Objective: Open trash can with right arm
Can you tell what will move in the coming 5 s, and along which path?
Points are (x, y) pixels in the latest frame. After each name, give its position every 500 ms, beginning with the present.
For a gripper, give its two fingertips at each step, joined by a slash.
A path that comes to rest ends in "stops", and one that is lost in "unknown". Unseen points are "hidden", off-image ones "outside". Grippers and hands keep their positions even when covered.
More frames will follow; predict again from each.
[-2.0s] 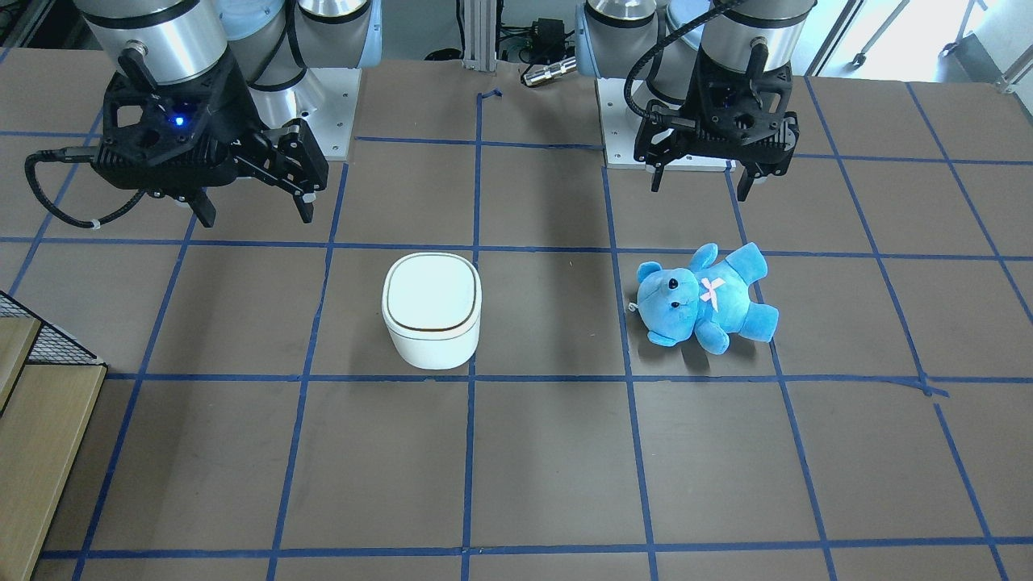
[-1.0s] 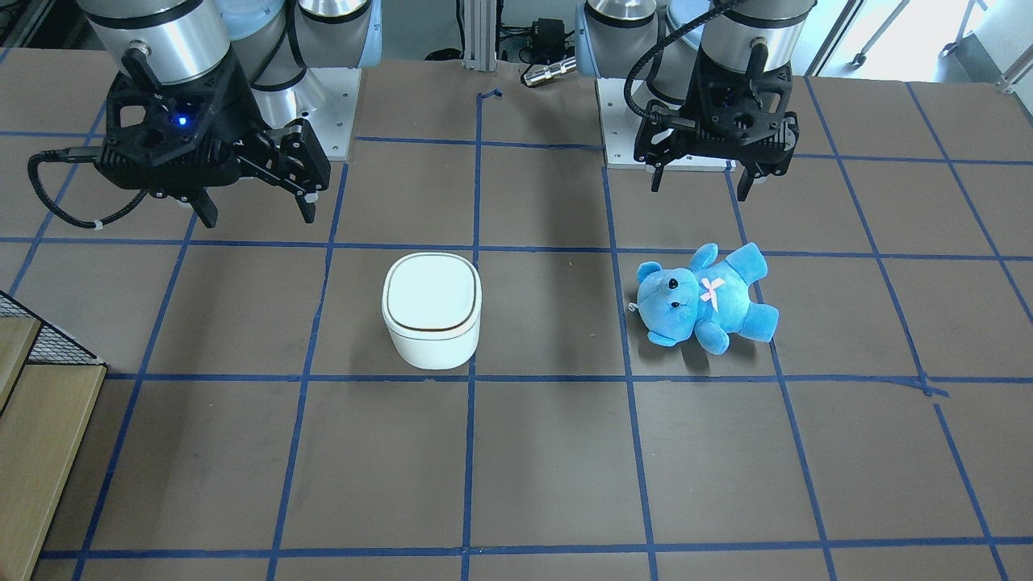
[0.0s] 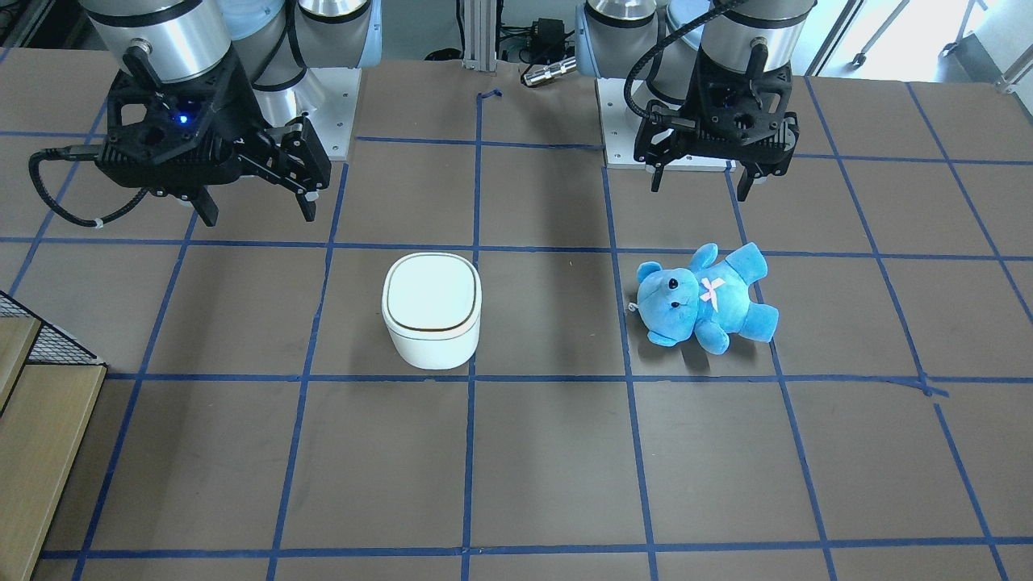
robot's right gripper: (308, 216)/(218, 219) (307, 216)/(217, 219) (307, 216)/(217, 219) (307, 216)/(217, 219) (298, 221)/(230, 223) (283, 216)/(283, 216) (358, 206)/(358, 206) (394, 229)/(394, 229) (400, 254)/(399, 254) (401, 268)/(400, 268) (400, 275)/(400, 275)

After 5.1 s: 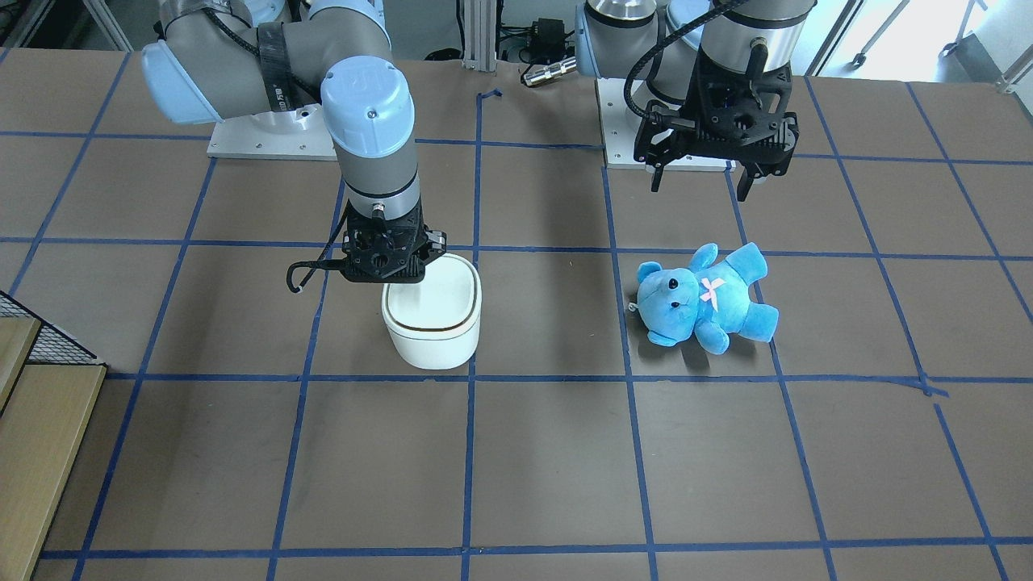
white trash can lid: (431, 290) (431, 290) (431, 290) (432, 290) (439, 284) (446, 278) stops
robot's right gripper: (400, 276)/(400, 276) (400, 276)/(400, 276) (400, 276)/(400, 276) (395, 272)/(395, 272) (386, 261)/(386, 261) (375, 263)/(375, 263) (328, 251)/(324, 250) (296, 253)/(238, 253) (292, 244)/(201, 246) (297, 234)/(205, 236) (296, 234)/(205, 237)

